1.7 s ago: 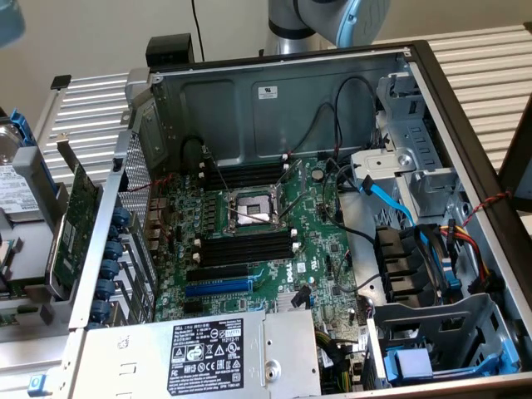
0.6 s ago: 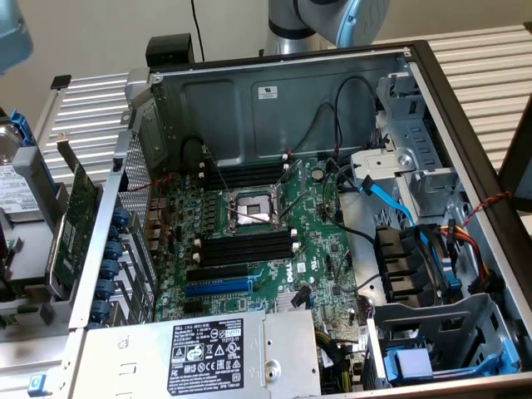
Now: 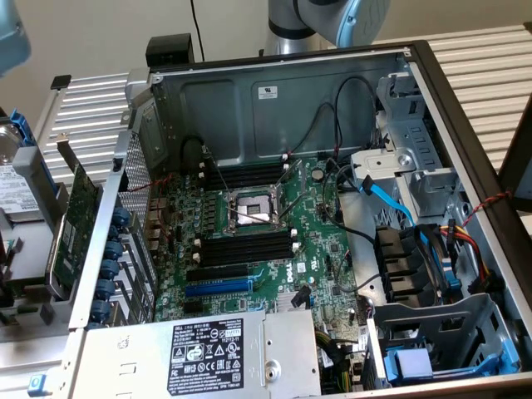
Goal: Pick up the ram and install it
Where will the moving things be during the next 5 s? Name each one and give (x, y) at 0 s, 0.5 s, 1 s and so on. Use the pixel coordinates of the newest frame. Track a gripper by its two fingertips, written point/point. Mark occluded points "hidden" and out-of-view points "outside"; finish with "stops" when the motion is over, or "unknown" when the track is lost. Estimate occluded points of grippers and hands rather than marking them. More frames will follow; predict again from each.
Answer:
green RAM stick: (0, 313) (0, 313) (0, 307) (0, 298) (0, 285) (0, 272) (0, 260) (0, 247) (0, 235) (0, 221) (0, 202)

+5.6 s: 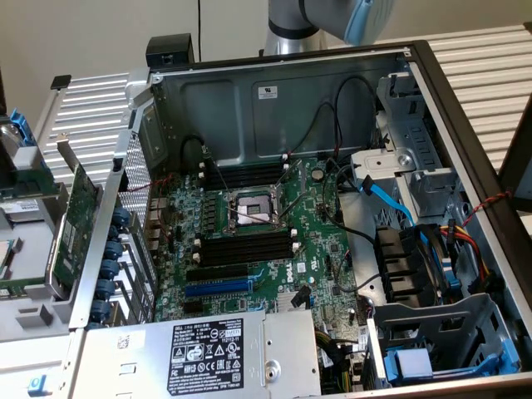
green RAM stick: (0, 188) (6, 173) (17, 159) (35, 147) (56, 139) (79, 134) (103, 130) (127, 126) (151, 122) (168, 115) (183, 106)
black robot gripper: (5, 185)/(7, 180) (17, 173)/(19, 168) (32, 160)/(34, 155) (51, 148)/(53, 143) (73, 140)/(75, 135) (96, 135)/(97, 130) (119, 130)/(120, 125) (143, 126)/(144, 121) (168, 123)/(169, 118) (185, 115)/(186, 110) (199, 106)/(200, 101)

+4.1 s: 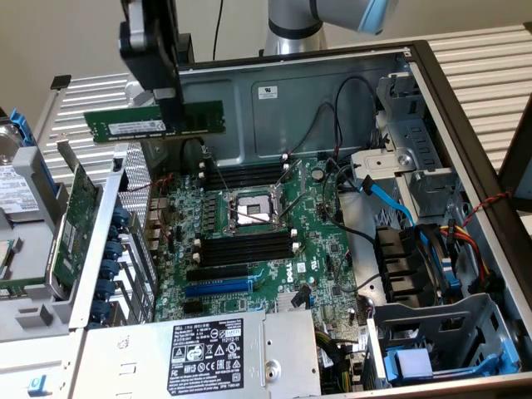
green RAM stick: (155, 121) (171, 113) (186, 104) (201, 96) (211, 88) (214, 87) (216, 88) (217, 90) (220, 91) (223, 92) (227, 95)
black robot gripper: (173, 122)/(174, 117) (188, 113)/(189, 108) (202, 104)/(203, 100) (217, 95)/(218, 91) (227, 87)/(228, 83) (230, 86)/(231, 81) (233, 87)/(233, 82) (234, 89)/(234, 85) (236, 90)/(237, 86) (239, 92)/(240, 87) (242, 94)/(243, 90)

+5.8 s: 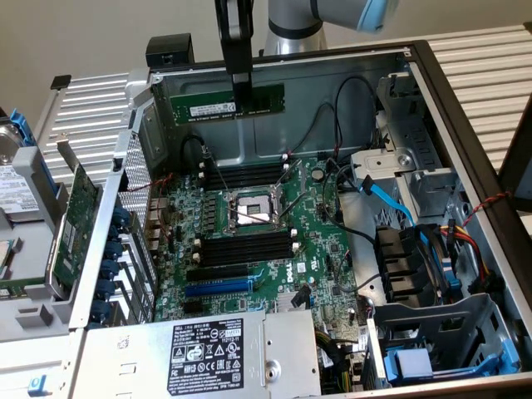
green RAM stick: (229, 104) (229, 107) (229, 108) (229, 117) (230, 131) (231, 141) (232, 149) (233, 155) (233, 161) (234, 166) (235, 170)
black robot gripper: (244, 103)/(244, 99) (244, 106)/(244, 102) (243, 107)/(244, 103) (243, 116)/(244, 112) (244, 131)/(245, 126) (245, 140)/(246, 136) (246, 149)/(246, 144) (247, 154)/(247, 150) (248, 160)/(248, 156) (248, 166)/(248, 161) (249, 169)/(249, 165)

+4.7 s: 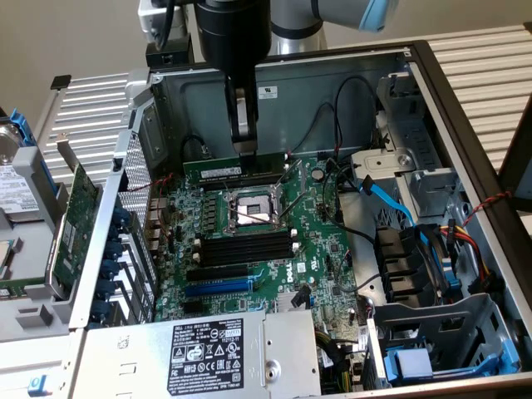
green RAM stick: (234, 169) (235, 170) (236, 173) (236, 177) (237, 181) (237, 184) (237, 185) (238, 191) (238, 194) (239, 196) (240, 202)
black robot gripper: (249, 168)/(249, 164) (249, 169)/(249, 165) (249, 172)/(249, 168) (249, 176)/(249, 172) (250, 180)/(250, 176) (250, 183)/(250, 179) (250, 185)/(250, 180) (251, 190)/(251, 186) (251, 193)/(251, 189) (252, 195)/(252, 191) (252, 202)/(252, 198)

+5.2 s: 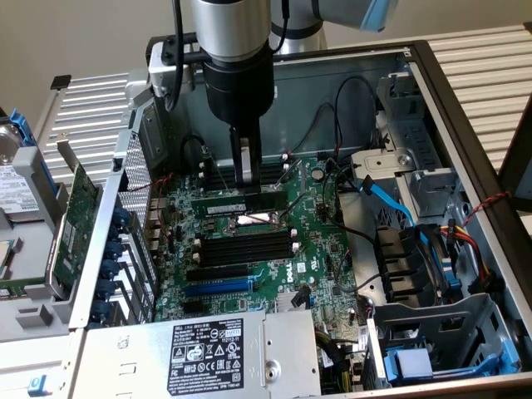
green RAM stick: (240, 204) (241, 211) (241, 215) (242, 218) (242, 221) (244, 224) (244, 227) (245, 228) (245, 229) stops
black robot gripper: (253, 204)/(253, 200) (253, 210)/(253, 206) (254, 215)/(254, 210) (255, 217)/(255, 213) (256, 220)/(256, 216) (257, 224)/(257, 219) (258, 226)/(258, 222) (258, 227)/(258, 223) (258, 228)/(258, 224) (259, 230)/(259, 225) (259, 232)/(259, 228)

